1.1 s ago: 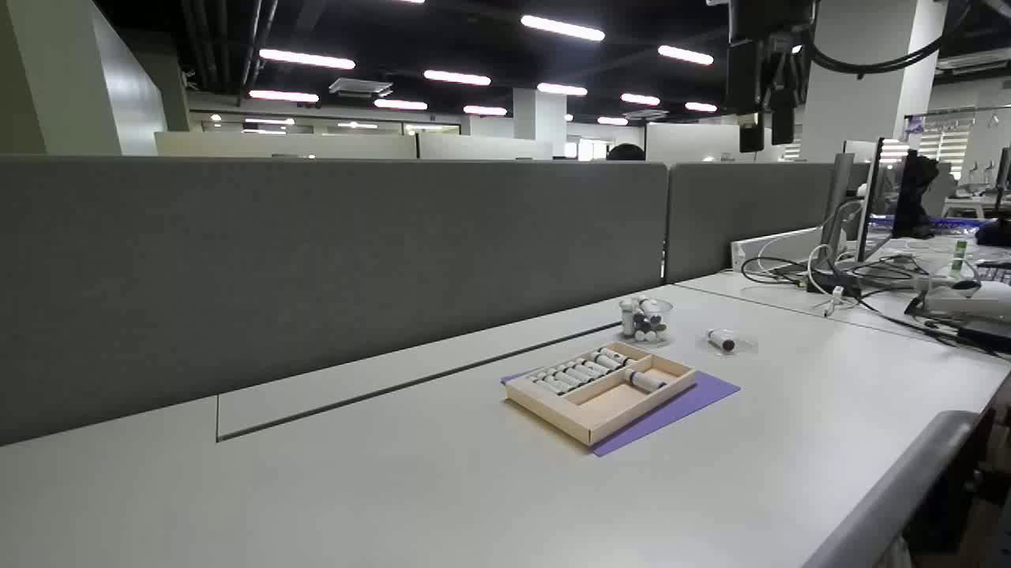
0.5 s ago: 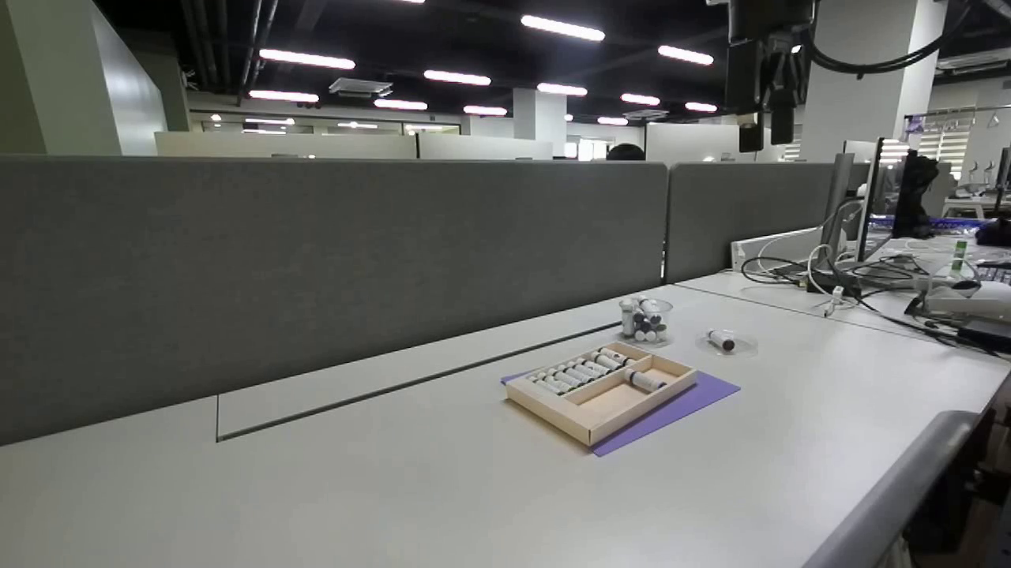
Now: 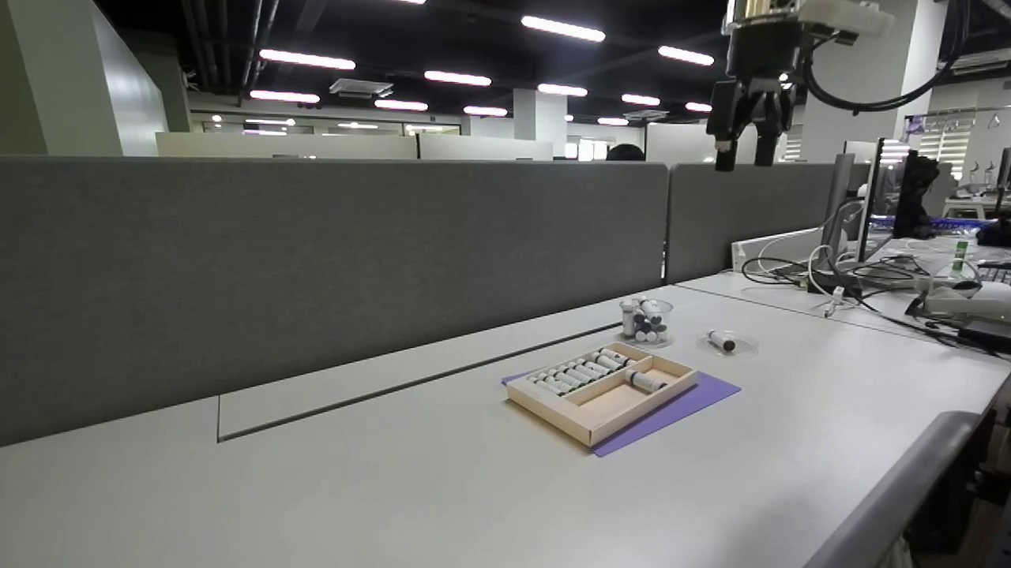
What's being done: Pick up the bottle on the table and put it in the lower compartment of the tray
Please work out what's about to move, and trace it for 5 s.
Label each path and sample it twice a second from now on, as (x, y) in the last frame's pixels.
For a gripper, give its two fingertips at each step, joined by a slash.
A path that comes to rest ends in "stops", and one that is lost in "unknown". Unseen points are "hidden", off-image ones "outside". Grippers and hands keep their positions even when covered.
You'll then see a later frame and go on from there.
small white bottle with dark cap: (720, 341) (720, 341) (720, 341) (720, 341) (720, 341) (720, 341) (720, 341) (724, 340) (733, 339) (736, 338) (723, 313)
gripper: (759, 164)/(725, 169) (755, 215)/(717, 221) (756, 227)/(716, 231) (752, 228)/(711, 231) (746, 252)/(705, 253) (745, 292)/(704, 294) (753, 316)/(710, 318) (758, 327)/(715, 331) (749, 337)/(725, 339) (742, 338)/(733, 339) (734, 313)/(724, 314)

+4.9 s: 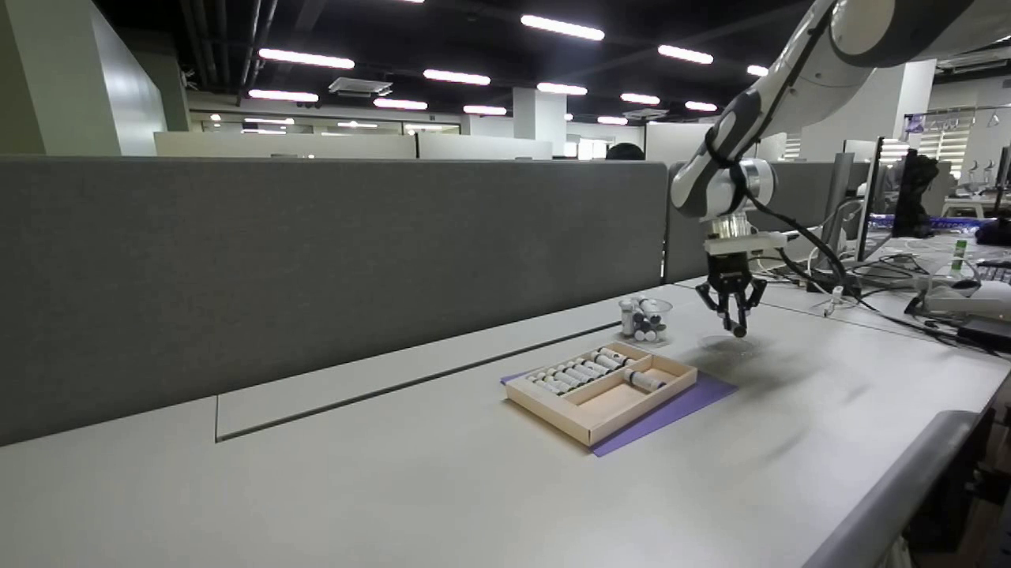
small white bottle with dark cap: (733, 327) (696, 282) (635, 308) (614, 327) (608, 334) (608, 337) (612, 354) (617, 378) (617, 388) (616, 391) (616, 397)
gripper: (740, 328)/(731, 329) (702, 283)/(693, 284) (644, 308)/(635, 309) (617, 329)/(609, 331) (612, 336)/(604, 338) (614, 339)/(606, 341) (615, 350)/(607, 352) (623, 383)/(615, 387) (621, 388)/(613, 391) (621, 390)/(612, 394) (611, 375)/(583, 386)

